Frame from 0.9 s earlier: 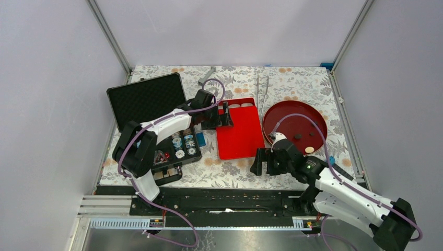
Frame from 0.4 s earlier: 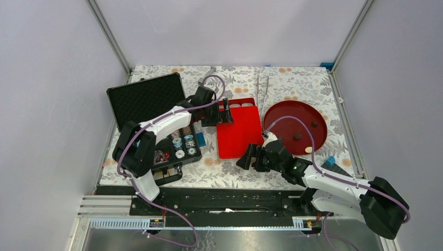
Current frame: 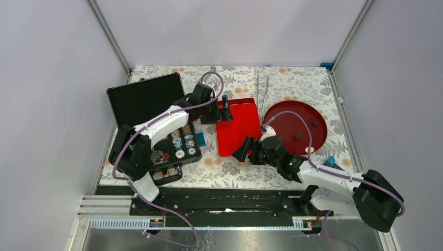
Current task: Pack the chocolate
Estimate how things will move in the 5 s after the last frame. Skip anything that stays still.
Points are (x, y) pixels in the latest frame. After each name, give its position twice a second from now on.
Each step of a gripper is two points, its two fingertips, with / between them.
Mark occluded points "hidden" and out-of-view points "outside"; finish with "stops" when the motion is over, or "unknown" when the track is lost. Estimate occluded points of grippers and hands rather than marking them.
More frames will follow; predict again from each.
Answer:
robot's left gripper: (216, 122)/(233, 119) (214, 114)/(231, 111) (212, 115)/(230, 113) (209, 114)/(226, 111) (206, 116)/(223, 112) (206, 116)/(223, 113) (216, 94)/(231, 87) (222, 98)/(234, 90) (217, 98)/(230, 91) (221, 125)/(234, 118) (212, 116)/(228, 112)
robot's right gripper: (233, 154)/(247, 156) (228, 142)/(243, 144) (232, 140)/(248, 140) (233, 157)/(248, 157) (226, 144)/(242, 144) (232, 136)/(248, 135) (235, 90)/(251, 92) (237, 95)/(251, 100) (242, 96)/(256, 100) (244, 125)/(258, 127) (243, 128)/(257, 131)

